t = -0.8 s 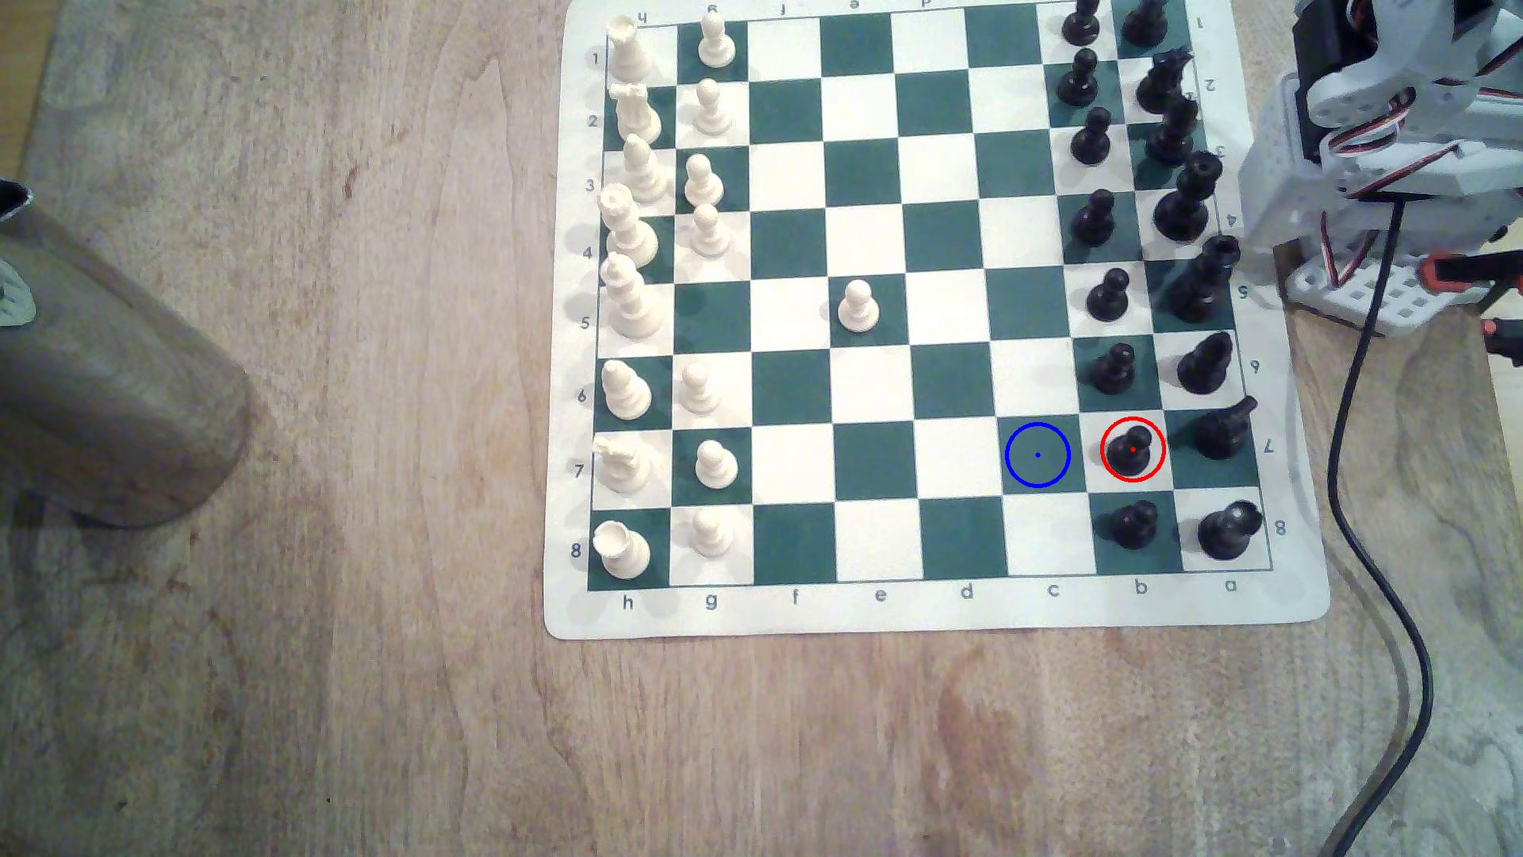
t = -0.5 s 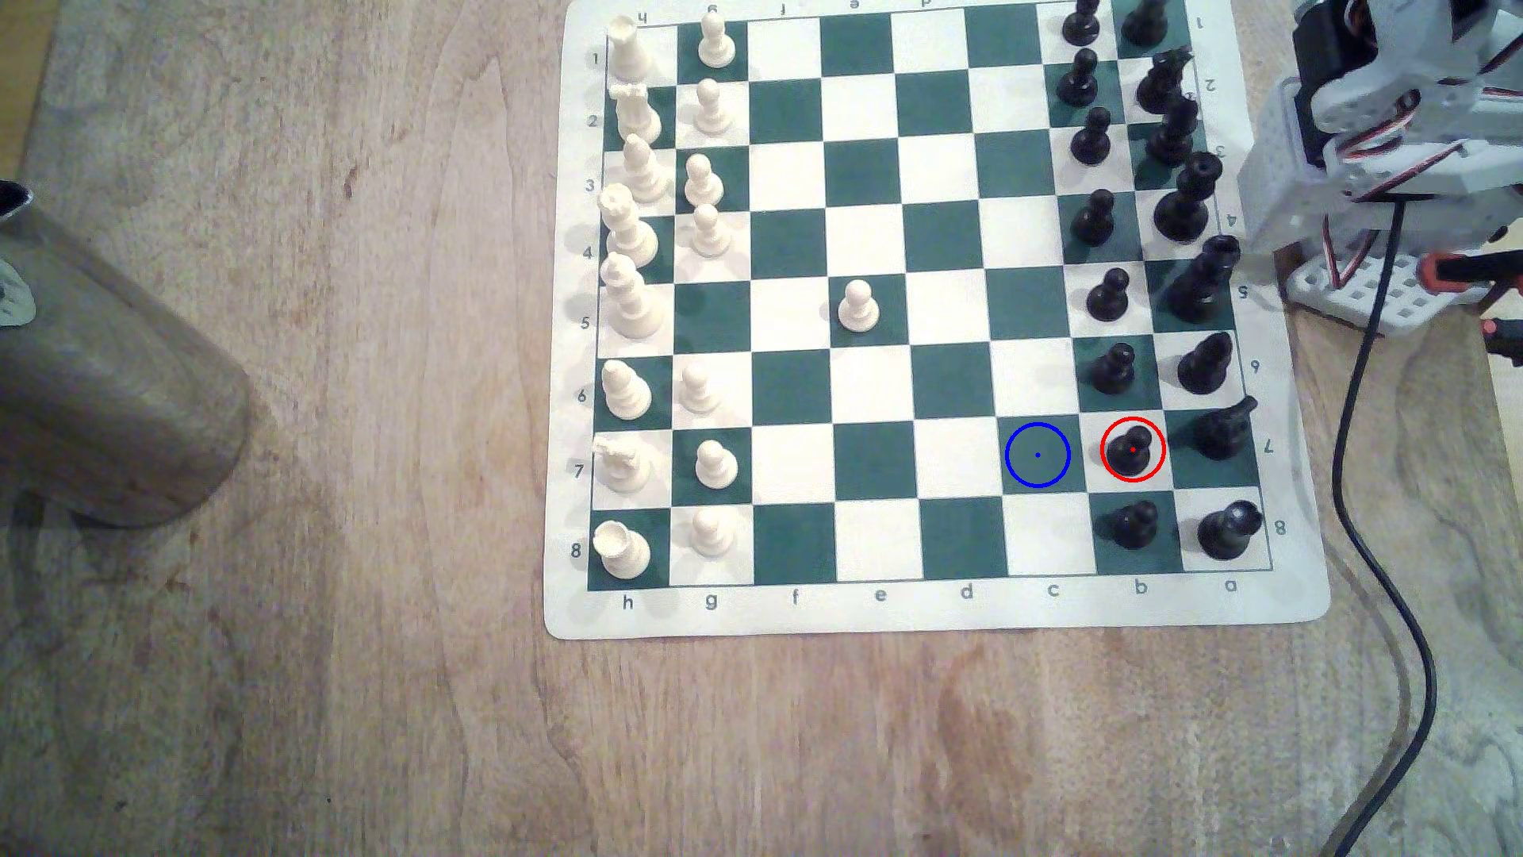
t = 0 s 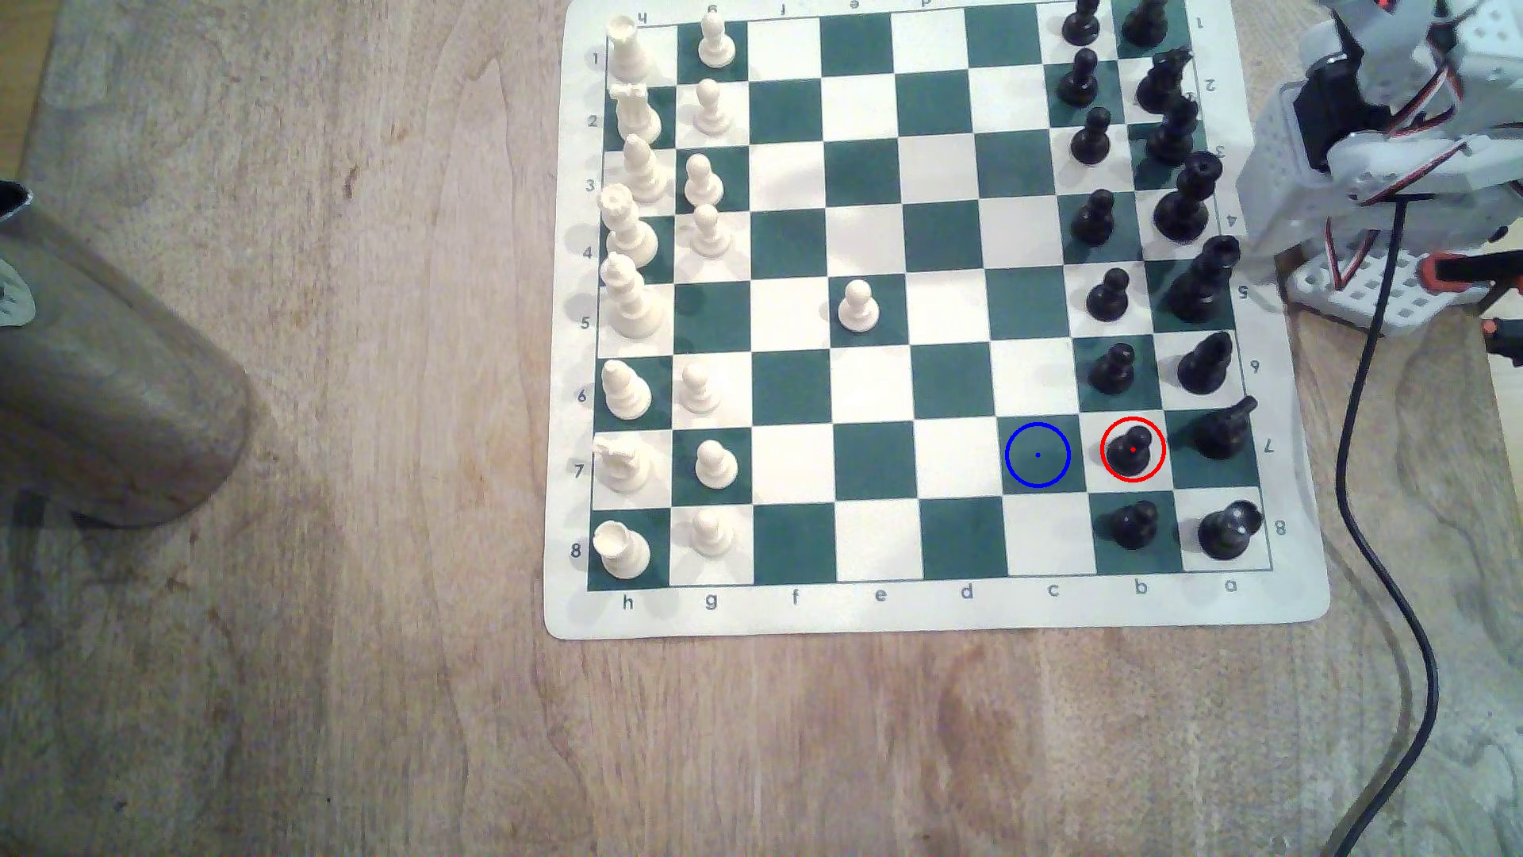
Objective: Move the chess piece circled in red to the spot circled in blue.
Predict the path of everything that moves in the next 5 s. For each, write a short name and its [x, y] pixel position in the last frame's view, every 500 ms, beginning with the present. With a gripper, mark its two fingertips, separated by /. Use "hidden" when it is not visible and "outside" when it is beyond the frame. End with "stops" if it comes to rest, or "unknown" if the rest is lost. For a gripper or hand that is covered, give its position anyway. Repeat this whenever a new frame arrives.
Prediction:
black pawn: [1130, 450] [1130, 450] [1130, 450] [1130, 450] [1130, 450] [1130, 450] [1130, 450] [1132, 448] [1125, 428] [1100, 429] [1070, 437]
gripper: outside outside [1086, 265]/[1086, 264] [1168, 387]/[1156, 371] [1168, 446]/[1143, 417] [1139, 461]/[1124, 442] [1146, 466]/[1128, 444] [1141, 471]/[1132, 459] [1145, 436]/[1136, 423] [1059, 454]/[1052, 441] [1023, 474]/[1016, 461]

